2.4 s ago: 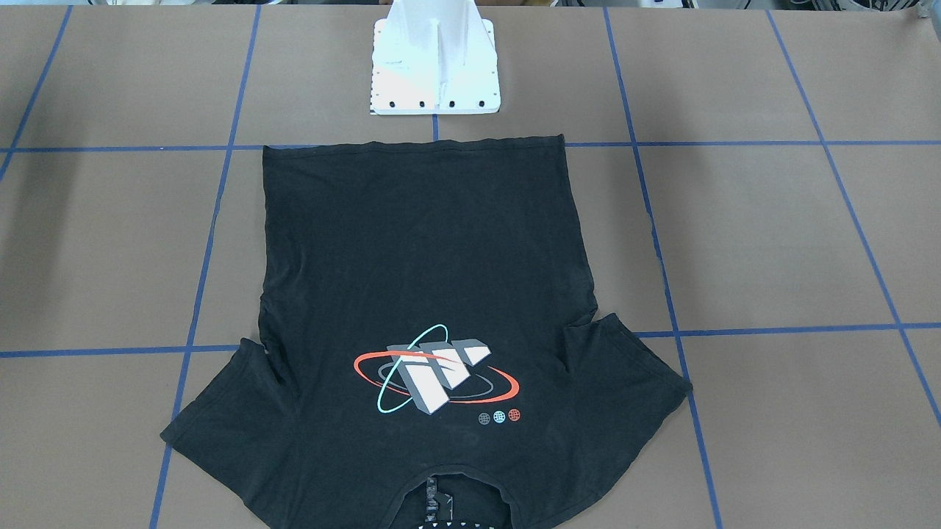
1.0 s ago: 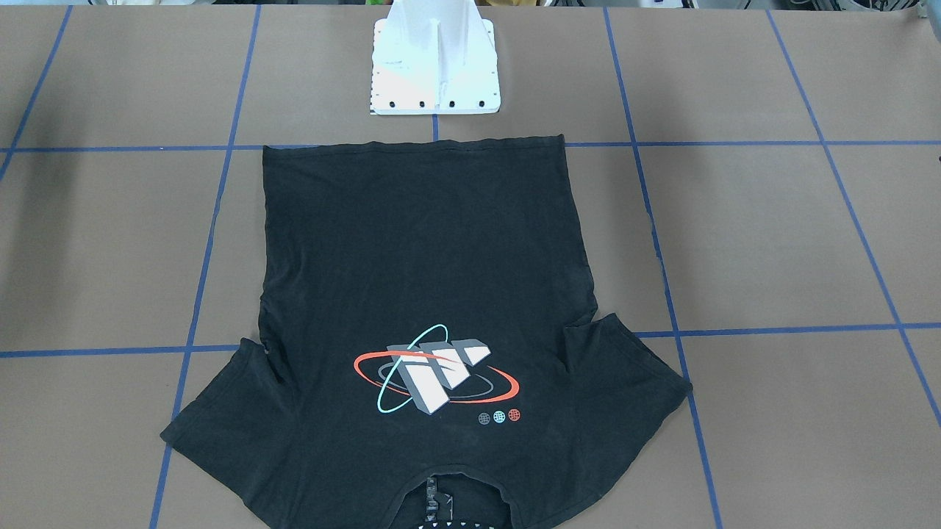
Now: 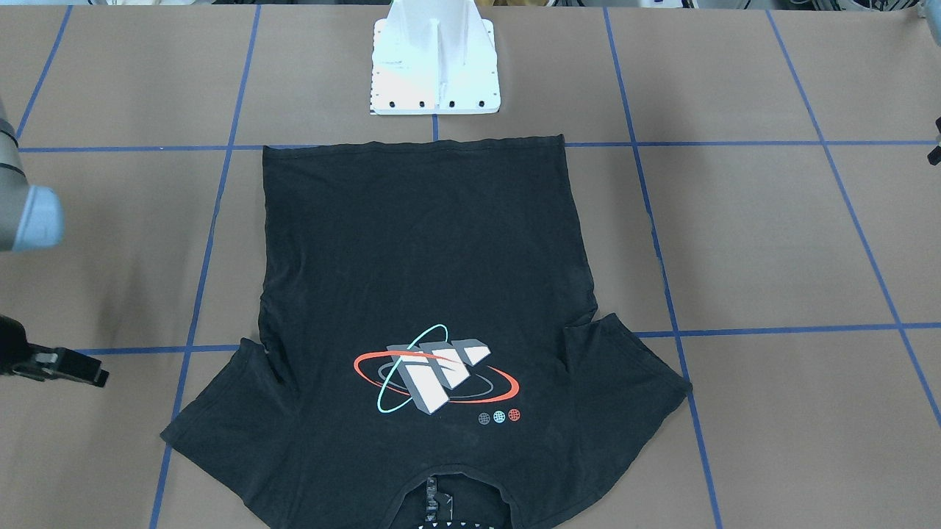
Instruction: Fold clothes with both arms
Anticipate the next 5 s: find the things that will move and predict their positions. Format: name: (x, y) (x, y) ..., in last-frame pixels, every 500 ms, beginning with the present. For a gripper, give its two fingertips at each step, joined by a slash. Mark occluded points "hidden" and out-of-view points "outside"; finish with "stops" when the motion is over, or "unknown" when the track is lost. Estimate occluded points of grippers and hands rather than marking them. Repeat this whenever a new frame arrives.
robot's right gripper: (102, 377)/(47, 372) (158, 428)/(103, 422) (185, 447)/(140, 437) (196, 443)/(157, 434) (190, 441)/(154, 433) (183, 440)/(157, 434) (168, 436)/(168, 436) (195, 421)/(195, 421) (278, 427)/(277, 426) (328, 419)/(327, 419) (343, 416)/(342, 416)

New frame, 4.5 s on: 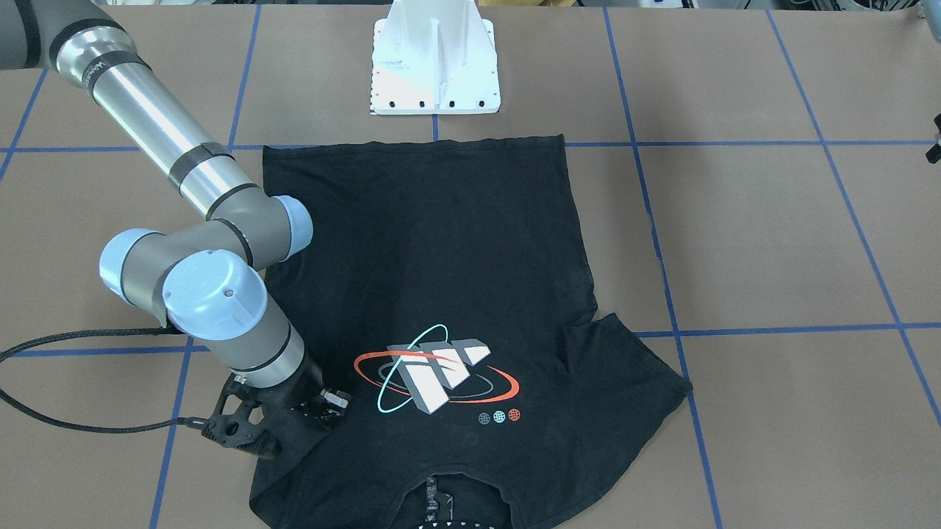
robot's left gripper: outside/(928, 161) outside/(928, 162) outside/(928, 167) (939, 229)/(880, 211) (812, 318)/(757, 296) (741, 370)/(694, 349) (699, 375)/(666, 364) (707, 394)/(675, 385) (704, 395)/(674, 387) (696, 394)/(678, 389) (687, 391)/(686, 391)
robot's right gripper: (325, 421)/(325, 420) (342, 416)/(342, 415) (346, 418)/(345, 418) (385, 416)/(348, 407) (391, 357)/(339, 347) (351, 289)/(304, 282) (339, 283)/(293, 275) stops

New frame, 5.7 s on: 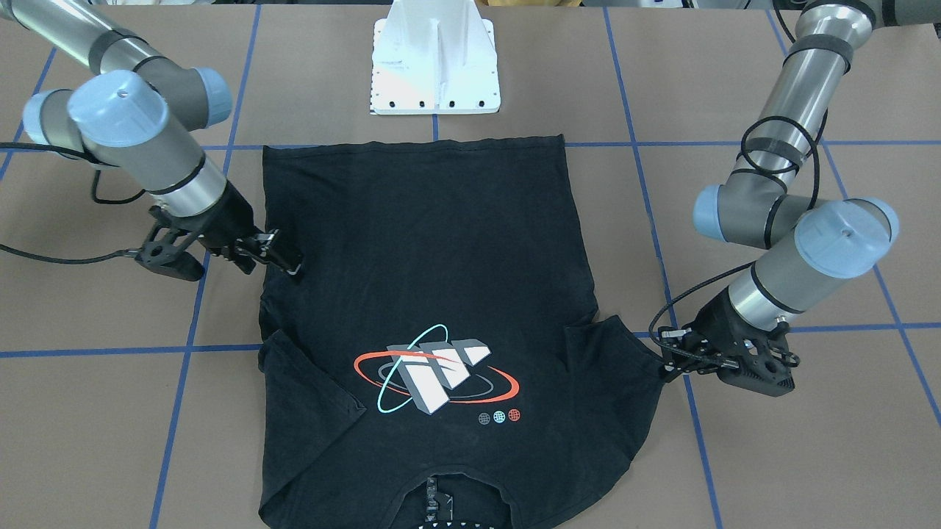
robot's left gripper: (662, 377)/(662, 377) (575, 374)/(575, 374) (539, 391)/(539, 391) (543, 408)/(543, 408) (544, 410)/(536, 410) (559, 380)/(513, 374) (597, 305)/(556, 293) (612, 259)/(572, 242) (614, 248)/(574, 230) stops
robot's right gripper: (298, 281)/(253, 271) (210, 275)/(165, 267) (186, 276)/(141, 267) (183, 277)/(137, 269) (184, 277)/(138, 269) (190, 273)/(147, 261) (241, 218)/(207, 201) (261, 186)/(228, 168) (275, 169)/(243, 153) (280, 159)/(249, 146) (284, 154)/(253, 141)

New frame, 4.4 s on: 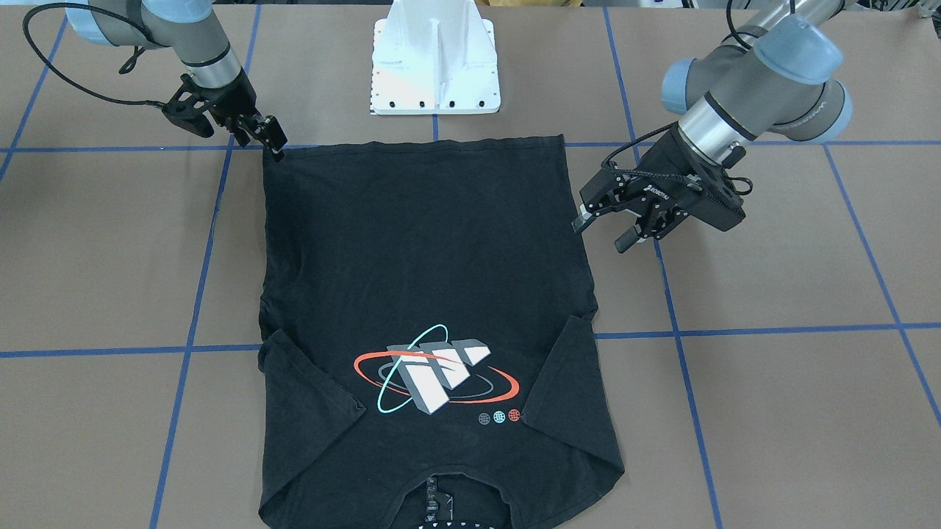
black printed T-shirt: (431, 342) (431, 342) (431, 342) (428, 339) (423, 331) (419, 325) stops
robot's left gripper: (615, 250)/(575, 232) (616, 251)/(576, 233) (617, 251)/(577, 234) (620, 250)/(578, 233) (637, 206)/(598, 193) (624, 178)/(589, 174) (592, 156)/(560, 160) (578, 142)/(551, 147) (574, 136)/(550, 141) (567, 136)/(552, 139) (559, 138)/(559, 138)
robot's right gripper: (280, 160)/(248, 146) (284, 154)/(253, 141) (280, 154)/(258, 144) (270, 150)/(270, 150) (267, 128)/(267, 127) (274, 112)/(274, 112) stops

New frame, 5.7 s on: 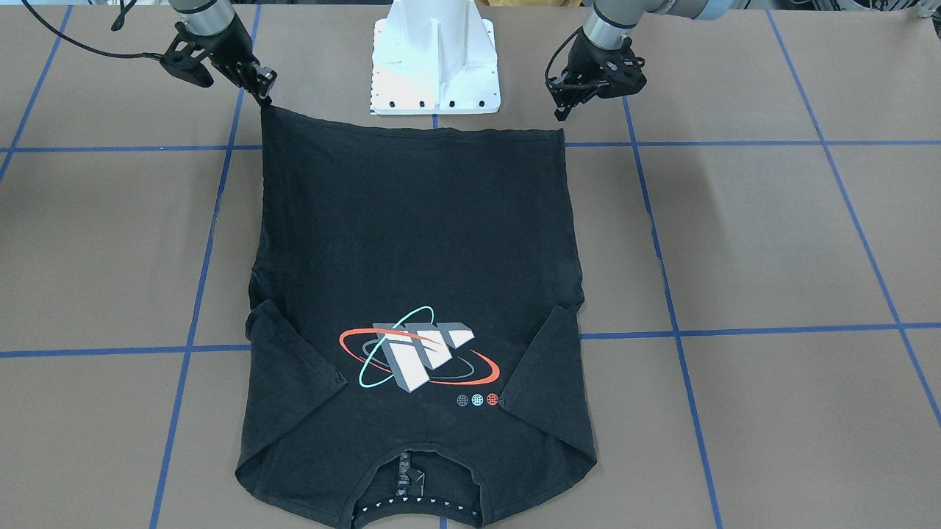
black printed T-shirt: (416, 320) (416, 320) (416, 320) (416, 320) (416, 320) (416, 320) (416, 320) (417, 309) (417, 297) (418, 308) (419, 331)
robot's left gripper: (557, 121)/(557, 121) (570, 124)/(547, 129) (563, 129)/(543, 133) (563, 131)/(545, 134) (563, 132)/(547, 136) (561, 133)/(550, 136) (555, 133)/(555, 133) (561, 105)/(561, 105) (564, 74)/(564, 74) (562, 122)/(561, 122) (582, 199)/(581, 199)
robot's right gripper: (268, 106)/(268, 106) (267, 105)/(267, 105) (267, 106)/(266, 105) (267, 106)/(266, 106) (266, 106)/(266, 106) (266, 106)/(266, 106) (266, 106)/(266, 105) (263, 100)/(263, 100) (248, 91)/(247, 91) (249, 133)/(249, 133) (243, 222)/(243, 221)

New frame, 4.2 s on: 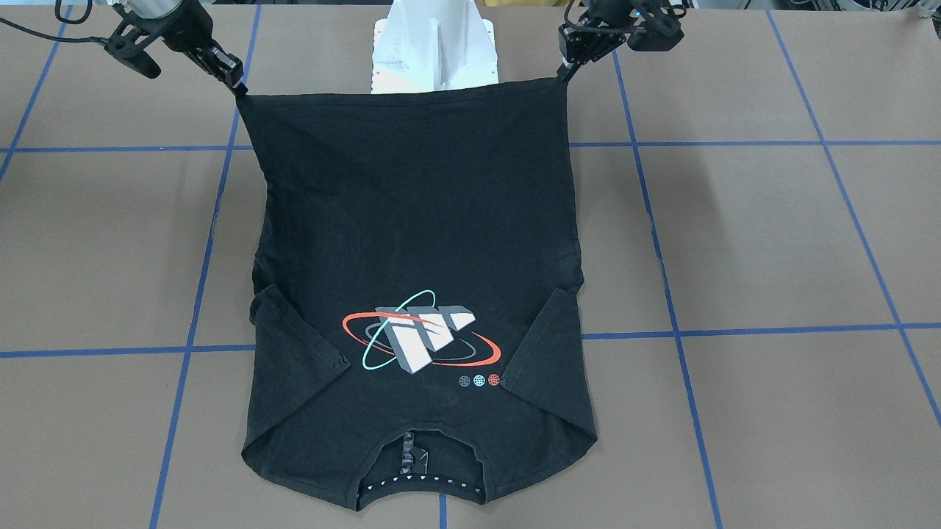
black printed T-shirt: (418, 292) (419, 315) (419, 339) (420, 362) (422, 368) (423, 373) stops
robot's left gripper: (561, 81)/(560, 81) (564, 146)/(564, 146) (596, 230)/(595, 230) (620, 280)/(619, 280) (614, 340)/(614, 340) (622, 391)/(622, 391) (632, 406)/(630, 406) (640, 409)/(623, 415) (636, 409)/(618, 416) stops
robot's right gripper: (244, 96)/(244, 96) (252, 160)/(252, 159) (227, 255)/(227, 255) (203, 319)/(203, 319) (212, 370)/(211, 370) (212, 402)/(212, 401) (214, 418)/(212, 416) (246, 432)/(211, 397) (258, 345)/(228, 311) (278, 284)/(251, 256) (283, 273)/(256, 250)

